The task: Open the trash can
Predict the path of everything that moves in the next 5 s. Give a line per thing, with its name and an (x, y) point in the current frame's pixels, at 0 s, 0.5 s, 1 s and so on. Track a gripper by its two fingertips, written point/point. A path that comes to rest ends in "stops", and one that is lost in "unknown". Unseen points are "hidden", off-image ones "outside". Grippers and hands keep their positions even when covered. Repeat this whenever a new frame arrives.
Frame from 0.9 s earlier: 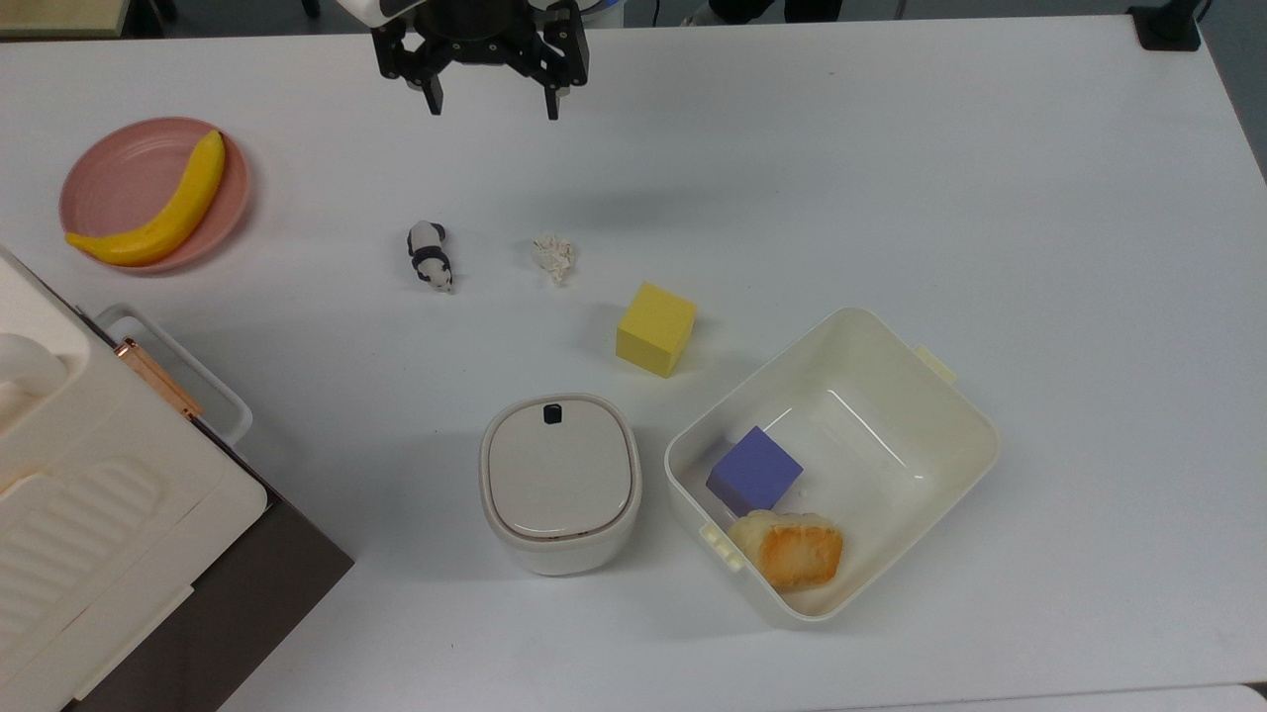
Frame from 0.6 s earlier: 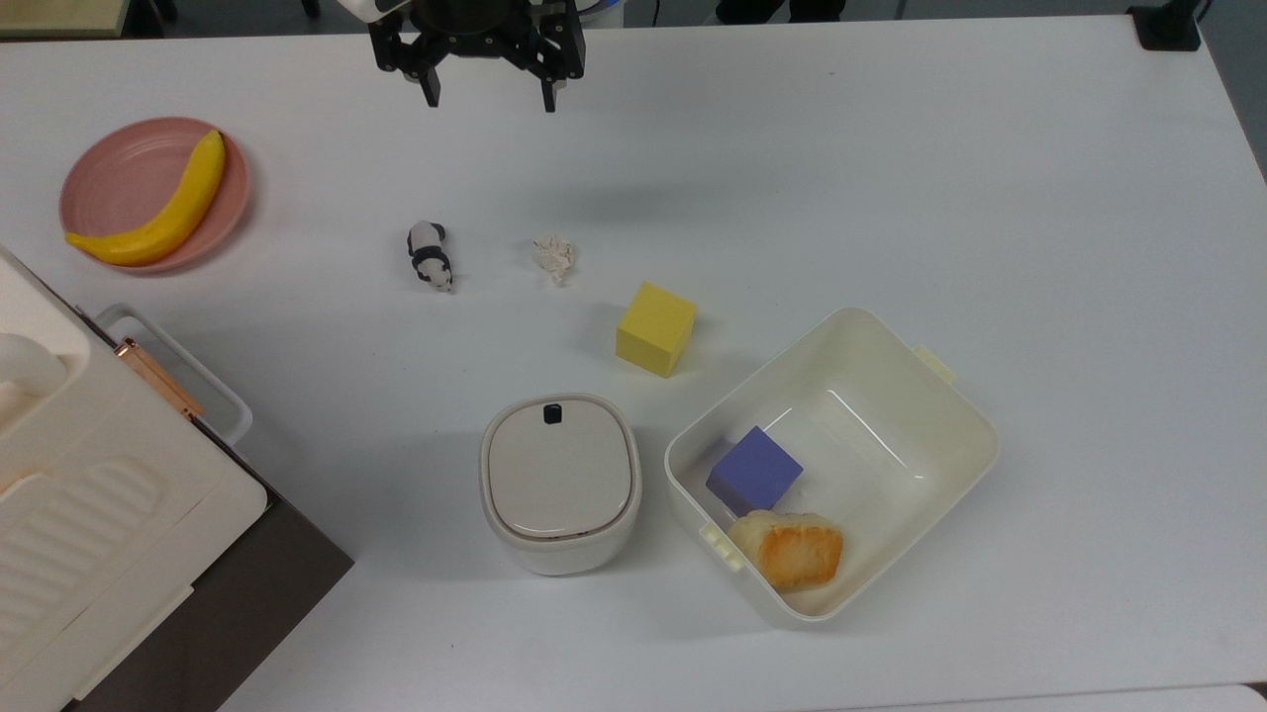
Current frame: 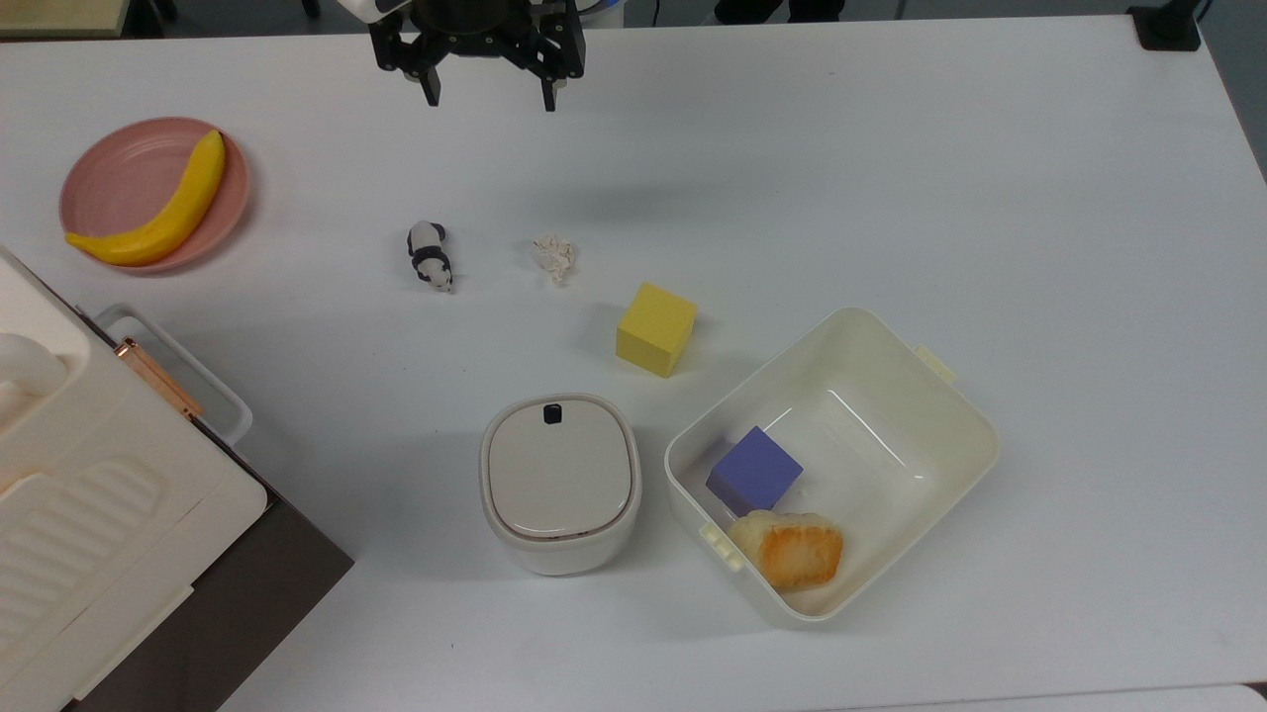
gripper: (442, 98)/(548, 103) (443, 99)/(549, 103) (444, 99)/(550, 104) (444, 99)/(550, 104) (444, 107)/(549, 112) (403, 191)/(504, 202) (450, 300)/(475, 303) (545, 380)/(548, 380) (579, 418)/(582, 418) (574, 419)/(578, 420) (589, 421)/(592, 421)

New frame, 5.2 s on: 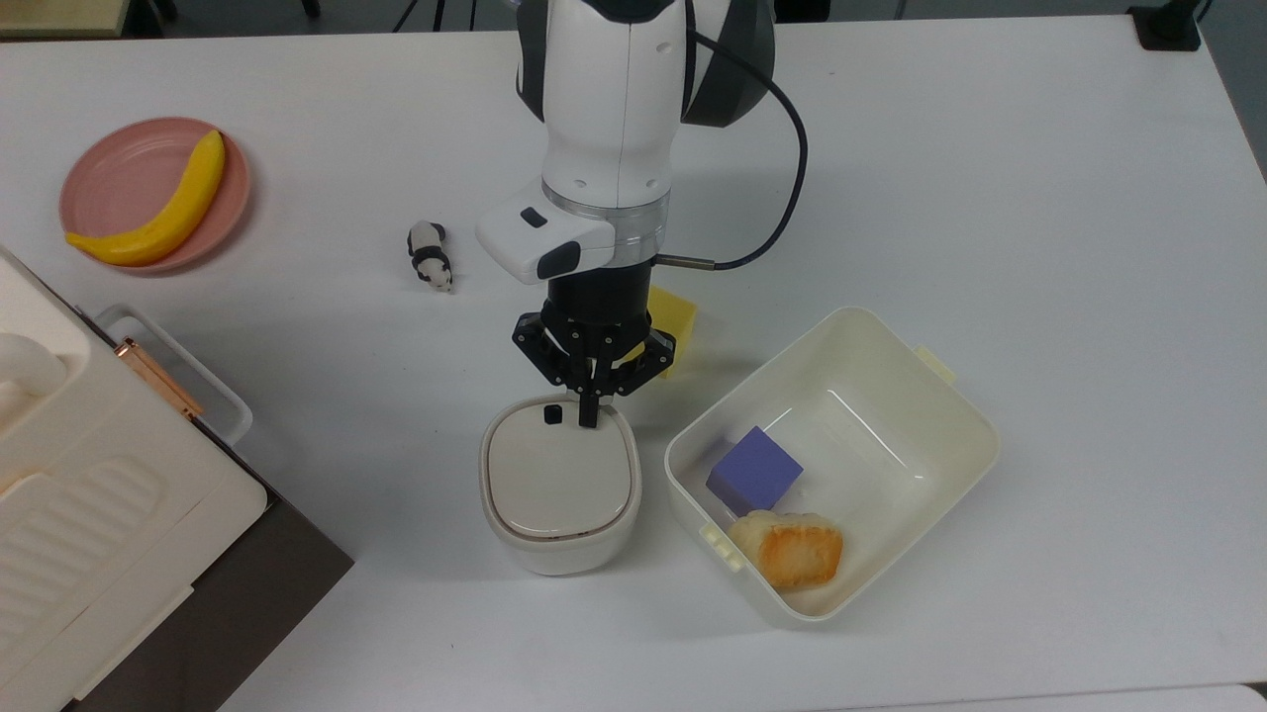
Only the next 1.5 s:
white trash can lid: (558, 469) (584, 493) stops
gripper: (588, 421)/(592, 421) (547, 353)/(591, 363) (505, 226)/(605, 247) (481, 163)/(584, 164)

